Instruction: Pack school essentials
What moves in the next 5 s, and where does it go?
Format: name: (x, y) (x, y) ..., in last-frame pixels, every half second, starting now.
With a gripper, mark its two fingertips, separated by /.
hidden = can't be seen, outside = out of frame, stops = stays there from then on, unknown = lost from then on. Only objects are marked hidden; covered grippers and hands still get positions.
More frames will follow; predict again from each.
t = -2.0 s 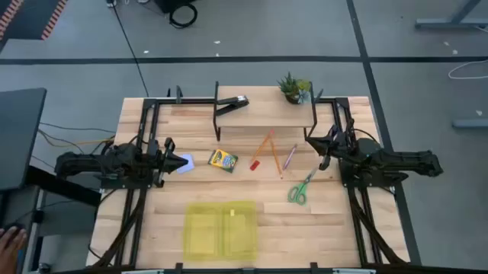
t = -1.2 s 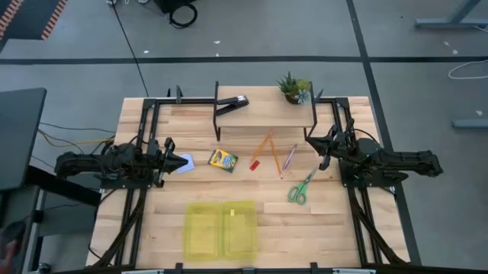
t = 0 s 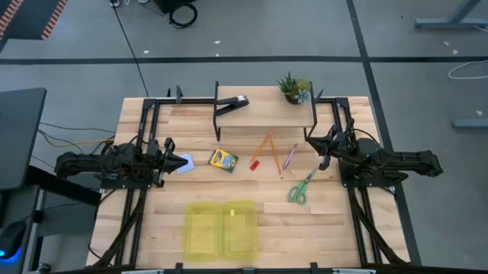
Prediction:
robot's left gripper: (188, 161)/(188, 163) (187, 160)/(187, 162) (188, 158)/(188, 159) (189, 156)/(189, 157) (188, 148)/(188, 149) (188, 146)/(188, 147) (195, 147)/(196, 148) (207, 149)/(209, 154) (219, 147)/(220, 159) (225, 149)/(222, 165) (230, 152)/(224, 168)

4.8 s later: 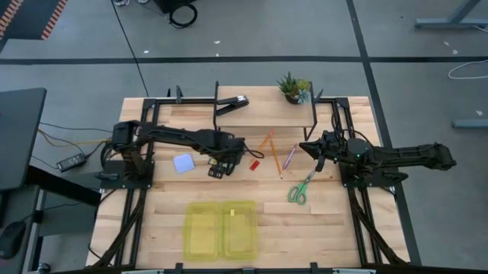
robot's left gripper: (230, 151)/(225, 167) (229, 150)/(224, 167) (229, 152)/(225, 168) (229, 148)/(226, 165) (227, 154)/(223, 169) (227, 155)/(222, 170) (224, 155)/(222, 167) (221, 158)/(220, 163) (226, 159)/(225, 163) (237, 183)/(235, 187) (240, 205)/(235, 207)

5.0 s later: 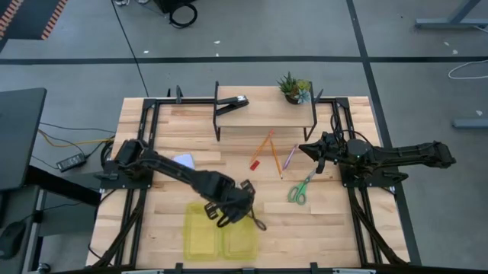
robot's left gripper: (240, 205)/(235, 207) (241, 231)/(237, 231) (240, 243)/(235, 244) (236, 235)/(231, 236) (231, 237)/(226, 238) (230, 239)/(224, 239) (232, 239)/(221, 240) (231, 241)/(222, 241) (232, 240)/(225, 241) stops

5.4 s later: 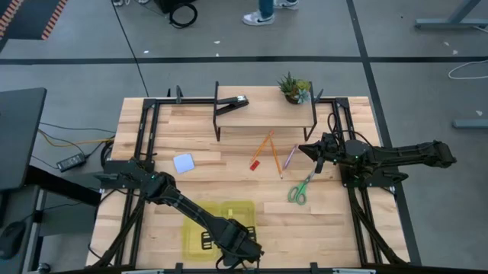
robot's left gripper: (232, 240)/(228, 240) (232, 240)/(228, 241) (228, 242)/(225, 243) (226, 241)/(221, 242) (233, 240)/(222, 242) (238, 240)/(226, 242) (244, 231)/(227, 237) (236, 215)/(227, 222) (240, 213)/(237, 217) (237, 208)/(236, 210) (244, 219)/(242, 222)
robot's right gripper: (298, 147)/(298, 146) (298, 147)/(298, 146) (298, 147)/(298, 146) (298, 147)/(298, 146) (298, 147)/(298, 147) (298, 147)/(298, 146) (298, 147)/(298, 146) (298, 148)/(298, 147) (298, 152)/(298, 151) (299, 149)/(299, 148) (298, 160)/(298, 159)

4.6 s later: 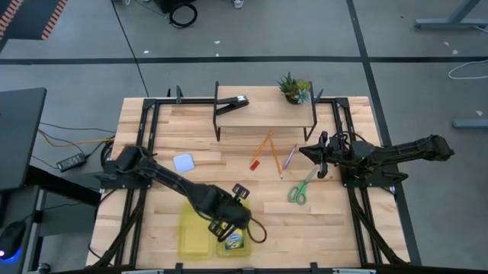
yellow and green crayon box: (233, 234) (233, 234) (233, 234) (233, 234) (233, 234) (231, 234) (226, 233) stops
robot's left gripper: (239, 212)/(237, 215) (246, 220)/(244, 223) (241, 210)/(239, 214) (249, 221)/(248, 224) (248, 228)/(247, 230) (245, 233)/(245, 234) (239, 237)/(239, 237) (242, 242)/(242, 242) (238, 247)/(238, 247) (237, 245)/(237, 245) (237, 224)/(236, 224)
robot's right gripper: (299, 149)/(299, 149) (298, 166)/(297, 165) (293, 173)/(292, 172) (287, 182)/(287, 181) (282, 183)/(282, 182) (280, 176)/(280, 174) stops

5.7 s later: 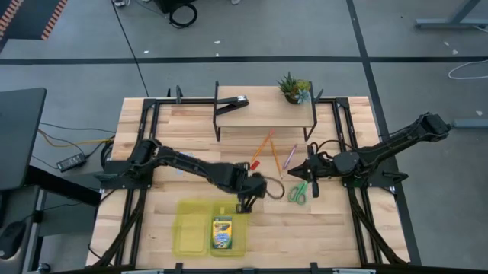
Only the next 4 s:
robot's left gripper: (251, 187)/(251, 190) (260, 158)/(264, 165) (263, 149)/(266, 156) (260, 149)/(264, 157) (263, 146)/(267, 153) (261, 145)/(265, 150) (264, 150)/(266, 154) (276, 161)/(275, 165) (281, 169)/(280, 173)
robot's right gripper: (288, 173)/(288, 172) (291, 173)/(291, 172) (293, 175)/(293, 173) (293, 175)/(293, 174) (292, 176)/(292, 175) (291, 177)/(291, 176) (291, 177)/(291, 176) (292, 177)/(292, 176) (298, 177)/(297, 176)

